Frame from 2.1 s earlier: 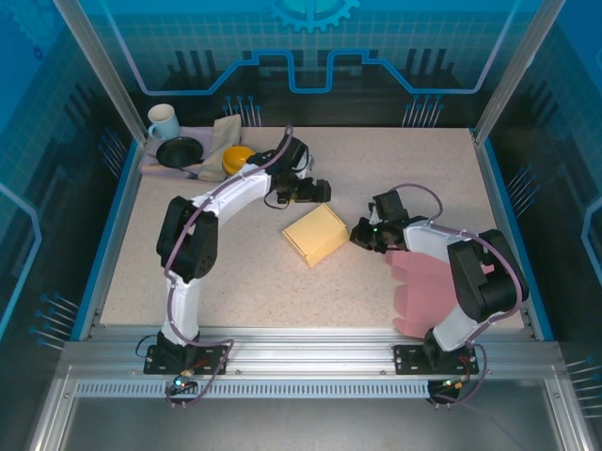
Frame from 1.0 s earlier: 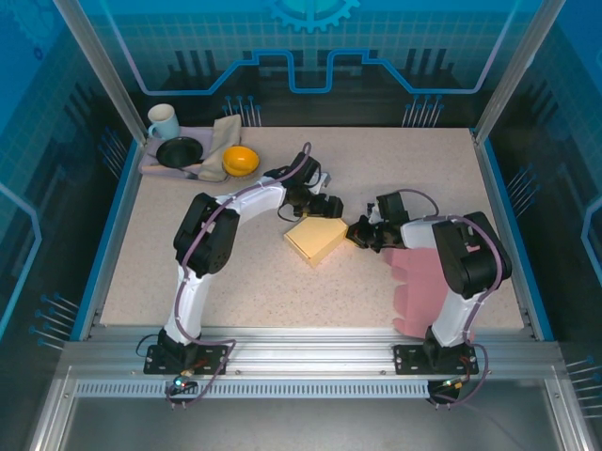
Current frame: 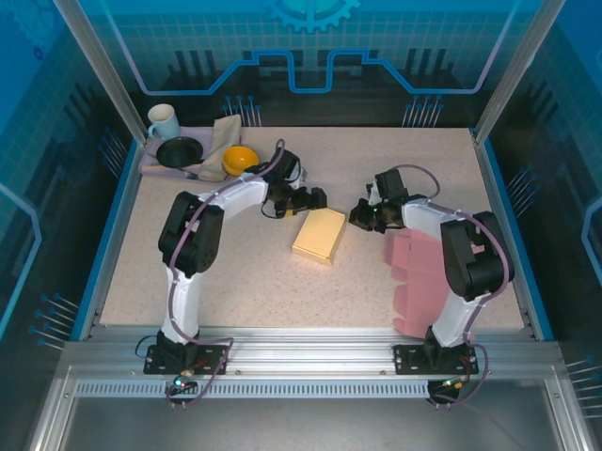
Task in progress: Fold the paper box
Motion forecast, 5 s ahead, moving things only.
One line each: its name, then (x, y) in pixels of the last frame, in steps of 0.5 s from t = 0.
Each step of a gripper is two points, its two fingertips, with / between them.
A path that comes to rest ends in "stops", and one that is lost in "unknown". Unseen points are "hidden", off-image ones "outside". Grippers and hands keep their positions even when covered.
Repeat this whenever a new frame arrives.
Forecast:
yellow paper box: (319, 234) (319, 234) (319, 234) (318, 233) (317, 233) (316, 232) (318, 232) (318, 224) (314, 202) (303, 183) (299, 177)
robot's left gripper: (296, 213)/(322, 208) (287, 240)/(314, 233) (294, 247)/(321, 240) (295, 248)/(321, 236) (293, 246)/(321, 235) (278, 237)/(306, 226) (296, 259)/(325, 247) (297, 248)/(321, 236) (288, 208)/(307, 198) (275, 177)/(296, 168) (267, 161)/(293, 151)
robot's right gripper: (350, 221)/(351, 222) (348, 253)/(348, 253) (333, 264)/(333, 264) (326, 263)/(326, 263) (327, 260)/(329, 261) (339, 234)/(349, 236) (336, 200)/(348, 199) (331, 213)/(341, 211) (331, 205)/(341, 206) (316, 183)/(326, 185) (319, 184)/(331, 186)

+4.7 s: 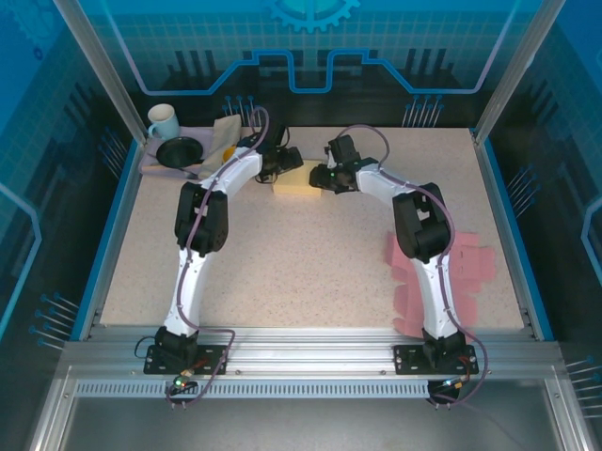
pink paper box blank: (436, 279) (436, 279) (436, 279) (436, 277) (413, 261) (377, 264) (352, 255) (340, 233) (329, 213) (325, 216) (322, 218)
robot's left gripper: (272, 174)/(295, 164) (263, 159)/(290, 149) (276, 195)/(305, 189) (265, 220)/(294, 215) (256, 217)/(284, 209) (240, 228)/(267, 217) (287, 253)/(313, 249) (307, 243)/(308, 243) (288, 192)/(289, 192) (281, 195)/(281, 195) (281, 195)/(281, 196)
robot's right gripper: (313, 181)/(323, 183) (330, 176)/(344, 179) (383, 220)/(399, 221) (388, 239)/(390, 238) (361, 220)/(361, 220) (299, 228)/(311, 226) (370, 184)/(386, 185) (353, 183)/(366, 177) (341, 174)/(344, 156) (346, 177)/(344, 159) (356, 183)/(356, 179)

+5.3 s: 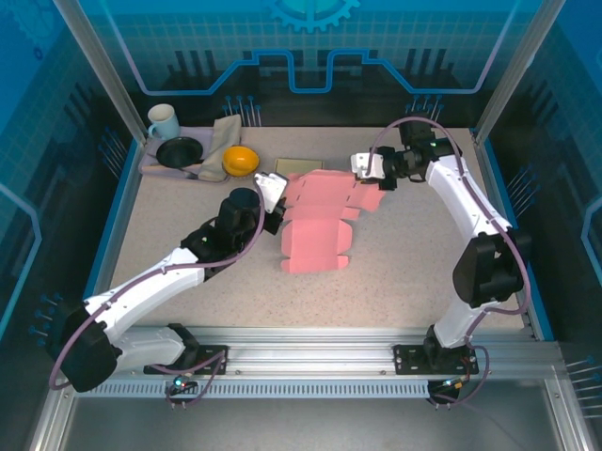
pink paper box blank: (322, 218) (319, 225) (316, 229) (315, 232) (314, 235) (316, 229) (313, 218) (309, 211) (304, 214) (298, 218) (304, 222)
robot's left gripper: (279, 193)/(280, 194) (254, 170)/(275, 182) (280, 175)/(297, 193) (294, 183)/(307, 201) (304, 193)/(304, 193) (263, 178)/(282, 191) (232, 221)/(249, 217) (265, 216)/(280, 219) (265, 210)/(279, 216) (273, 212)/(276, 213) (271, 214)/(280, 220)
robot's right gripper: (357, 177)/(357, 177) (351, 181)/(351, 181) (348, 182)/(348, 182) (345, 186)/(345, 186) (345, 188)/(345, 187) (346, 183)/(346, 183) (349, 176)/(349, 176) (348, 177)/(348, 177) (345, 182)/(345, 182) stops

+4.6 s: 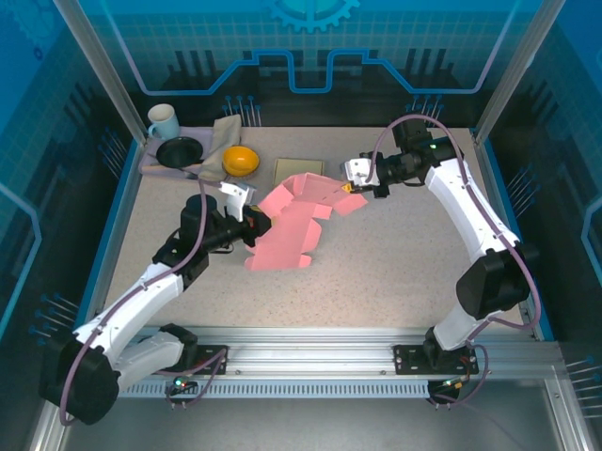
pink paper box blank: (297, 219) (306, 223) (314, 227) (311, 248) (322, 256) (324, 258) (324, 256) stops
robot's left gripper: (273, 212)/(274, 213) (268, 212)/(282, 222) (248, 201)/(266, 216) (259, 204)/(277, 216) (259, 231)/(274, 238) (257, 246)/(270, 250) (258, 253)/(271, 257) (257, 249)/(270, 253) (254, 244)/(266, 247) (265, 237)/(277, 241) (270, 236)/(284, 242)
robot's right gripper: (343, 187)/(343, 187) (346, 185)/(346, 185) (351, 182)/(351, 182) (336, 200)/(336, 200) (330, 206)/(330, 206) (331, 207)/(331, 207) (331, 204)/(331, 204) (333, 203)/(333, 203) stops

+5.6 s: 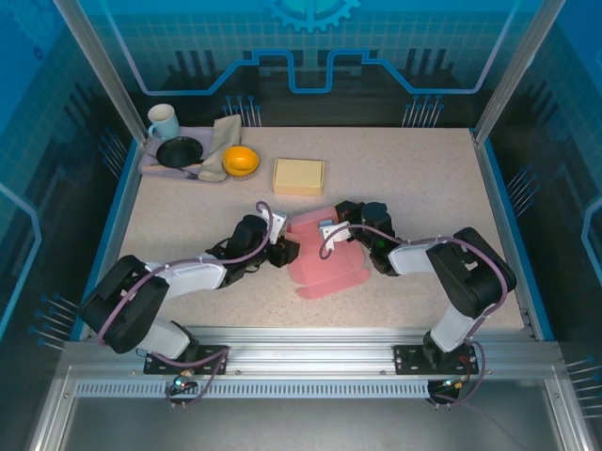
pink paper box blank: (325, 252) (323, 252) (323, 251) (321, 251) (320, 249) (319, 246) (311, 244) (304, 244) (305, 245) stops
robot's left gripper: (284, 239)/(297, 245) (284, 236)/(299, 242) (288, 232)/(303, 238) (287, 232)/(297, 236) (280, 227)/(293, 230) (278, 223)/(291, 226) (270, 225)/(278, 226) (266, 225)/(275, 226) (267, 226)/(276, 228) (278, 223)/(287, 226) (267, 224)/(286, 231)
robot's right gripper: (336, 206)/(336, 206) (338, 208)/(338, 208) (339, 209)/(339, 209) (340, 210)/(340, 210) (342, 210)/(342, 210) (344, 209)/(344, 209) (343, 213)/(343, 207) (338, 199)/(341, 186) (325, 207)/(329, 195) (319, 215)/(323, 204) (320, 215)/(324, 205)

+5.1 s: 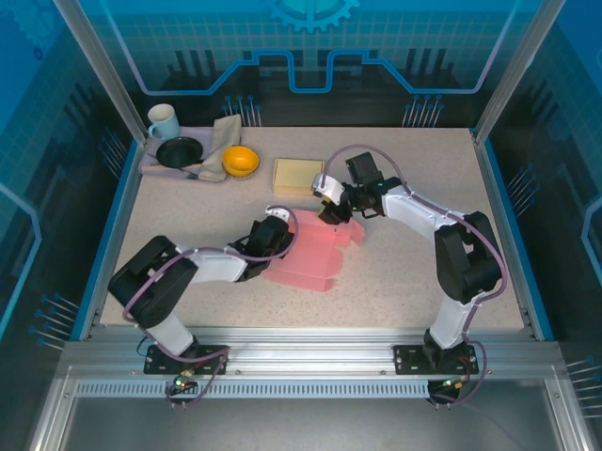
pink paper box blank: (309, 247) (309, 247) (302, 244) (300, 243) (303, 236) stops
robot's left gripper: (265, 226)/(285, 233) (264, 231)/(284, 238) (274, 213)/(283, 215) (274, 213)/(278, 214) stops
robot's right gripper: (320, 215)/(324, 205) (320, 213)/(325, 203) (321, 213)/(325, 203) (321, 212)/(326, 201) (328, 177)/(338, 170) (320, 197)/(334, 195) (322, 204)/(337, 206) (316, 202)/(326, 205) (322, 203)/(323, 204) (331, 207)/(340, 210) (340, 211)/(344, 212)

